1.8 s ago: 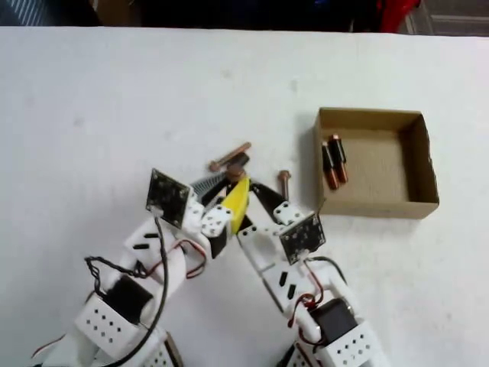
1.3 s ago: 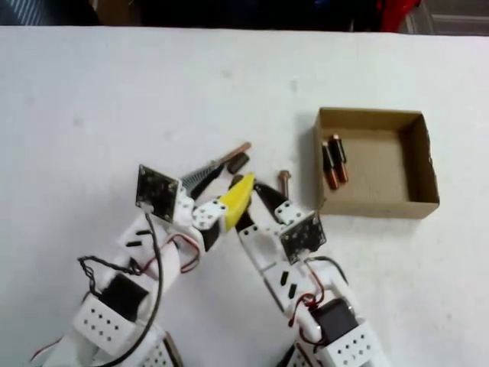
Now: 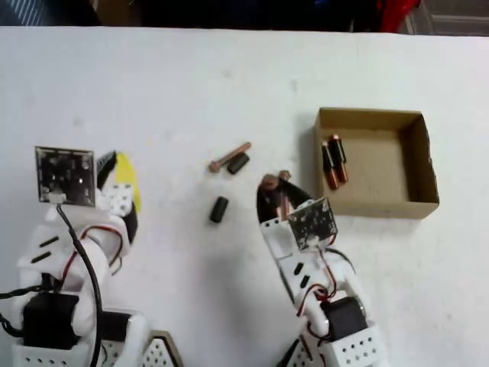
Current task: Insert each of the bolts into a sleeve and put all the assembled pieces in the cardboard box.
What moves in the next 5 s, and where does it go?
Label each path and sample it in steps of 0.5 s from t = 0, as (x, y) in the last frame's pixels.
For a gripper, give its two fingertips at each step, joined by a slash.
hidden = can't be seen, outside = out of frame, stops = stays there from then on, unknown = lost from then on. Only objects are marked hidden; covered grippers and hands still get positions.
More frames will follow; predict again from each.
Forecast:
copper bolt: (274, 196) (296, 179) (318, 162) (335, 156) (349, 157) hidden hidden (352, 158) hidden hidden (352, 158)
black sleeve: (274, 196) hidden hidden hidden hidden hidden hidden hidden (351, 148) stops
left gripper: (115, 151)/(121, 152) (119, 176)/(126, 177) (124, 201)/(130, 201) (129, 211)/(135, 212) (136, 212)/(142, 212) (139, 213)/(146, 214) (140, 213)/(146, 215) (140, 213)/(146, 215) (140, 213)/(146, 215) (135, 213)/(141, 214) (131, 213)/(138, 214)
right gripper: (261, 187)/(278, 179) (284, 171)/(301, 164) (307, 156)/(324, 150) (328, 149)/(344, 144) (346, 149)/(361, 145) (349, 145)/(369, 142) (345, 123)/(366, 120) (316, 109)/(338, 106) (300, 88)/(322, 81) (272, 121)/(293, 112) (246, 153)/(267, 143)

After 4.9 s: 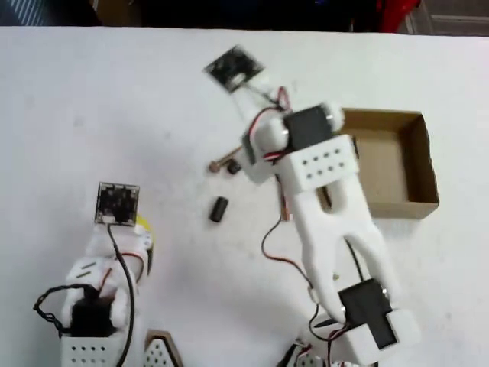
black sleeve: (219, 209) hidden hidden hidden hidden hidden hidden hidden (251, 195) (254, 196) hidden
right gripper: (249, 148)/(270, 138) (234, 174)/(254, 164) (219, 200)/(239, 190) (215, 210)/(234, 202) (227, 206)/(244, 200) (240, 196)/(257, 188) (241, 195)/(260, 188) (242, 196)/(261, 189) (244, 195)/(261, 190) (245, 187)/(260, 183) (266, 167)/(282, 160)

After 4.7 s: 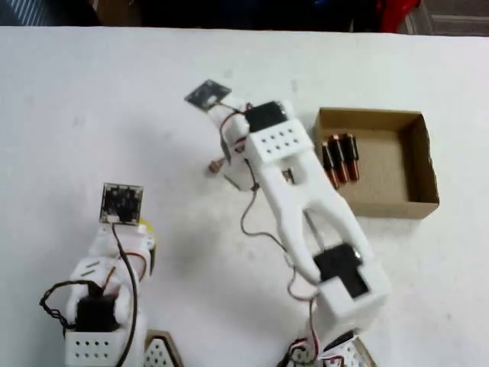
copper bolt: (284, 195) (284, 195) (284, 195) (284, 195) (284, 195) (284, 195) (284, 195) (284, 195) (273, 197) (267, 197) (253, 184)
left gripper: (134, 219)/(141, 220) (137, 219)/(143, 221) (133, 219)/(139, 220) (148, 201)/(155, 203) (172, 184)/(183, 188) (209, 168)/(227, 174) (248, 164)/(270, 170) (264, 173)/(289, 176) (262, 183)/(282, 185) (261, 183)/(274, 186) (250, 170)/(261, 173)
right gripper: (244, 173)/(258, 167) (281, 163)/(297, 155) (287, 192)/(303, 184) (295, 196)/(310, 189) (298, 203)/(313, 197) (301, 212)/(315, 206) (309, 214)/(323, 209) (311, 215)/(325, 209) (312, 215)/(326, 209) (312, 215)/(326, 209) (305, 214)/(319, 208)

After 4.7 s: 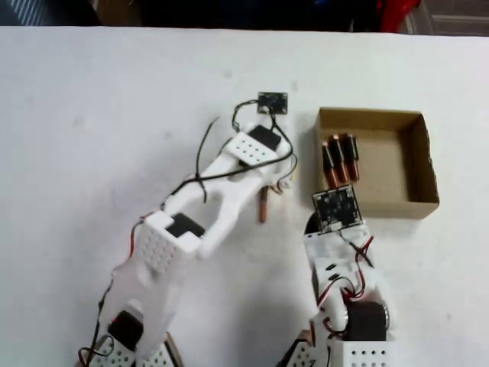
copper bolt: (264, 196) (245, 175) (226, 166) (211, 170) (213, 158) (221, 143) (245, 156) (245, 158) (244, 156) (238, 154) (237, 154)
black sleeve: hidden hidden hidden (270, 204) (254, 198) (252, 191) (251, 187) stops
left gripper: (261, 183)/(271, 186) (243, 161)/(254, 164) (226, 148)/(236, 153) (210, 151)/(222, 156) (206, 146)/(220, 149) (213, 129)/(230, 133) (238, 141)/(256, 147) (237, 143)/(255, 149) (236, 141)/(255, 147) (229, 138)/(248, 144) (228, 137)/(247, 143)
right gripper: (312, 215)/(326, 209) (300, 213)/(314, 207) (283, 208)/(297, 202) (260, 200)/(274, 193) (242, 195)/(258, 185) (240, 188)/(257, 180) (238, 183)/(256, 174) stops

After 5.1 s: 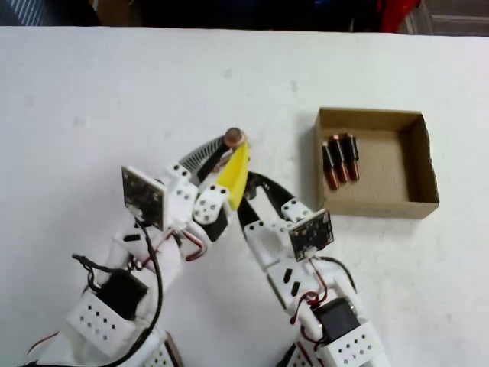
copper bolt: (237, 154) (240, 155) (243, 157) (245, 161) (245, 168) (244, 174) (244, 174) (244, 174) (244, 174) (246, 183) (248, 191)
left gripper: (228, 137)/(247, 143) (231, 139)/(250, 145) (235, 141)/(253, 147) (237, 146)/(254, 151) (236, 153)/(255, 159) (235, 158)/(267, 167) (232, 156)/(269, 167) (232, 156)/(269, 167) (232, 156)/(269, 167) (234, 157)/(269, 169) (236, 158)/(268, 170)

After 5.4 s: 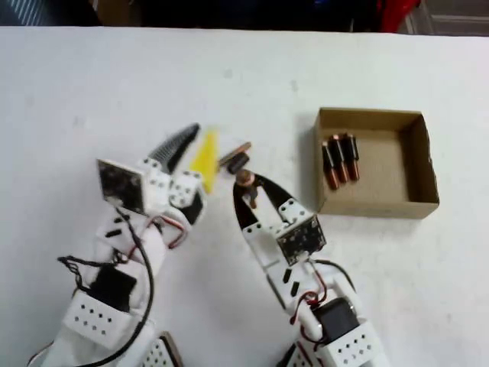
copper bolt: (249, 191) (249, 193) (249, 193) (277, 197) (302, 189) hidden hidden hidden (391, 157) (398, 161) (403, 163)
black sleeve: (249, 190) (250, 194) (250, 194) (278, 199) (302, 191) hidden hidden hidden (394, 149) (400, 153) (404, 155)
left gripper: (198, 125)/(212, 128) (157, 129)/(162, 131) (120, 144)/(125, 146) (123, 166)/(128, 167) (134, 187)/(139, 188) (139, 201)/(145, 202) (141, 213)/(147, 214) stops
right gripper: (235, 183)/(254, 174) (236, 187)/(254, 178) (236, 187)/(254, 178) (264, 191)/(282, 184) (289, 185)/(308, 176) (342, 154)/(358, 149) (369, 146)/(385, 143) (370, 148)/(388, 145) (360, 133)/(384, 131) (306, 122)/(328, 117) (274, 115)/(295, 109)

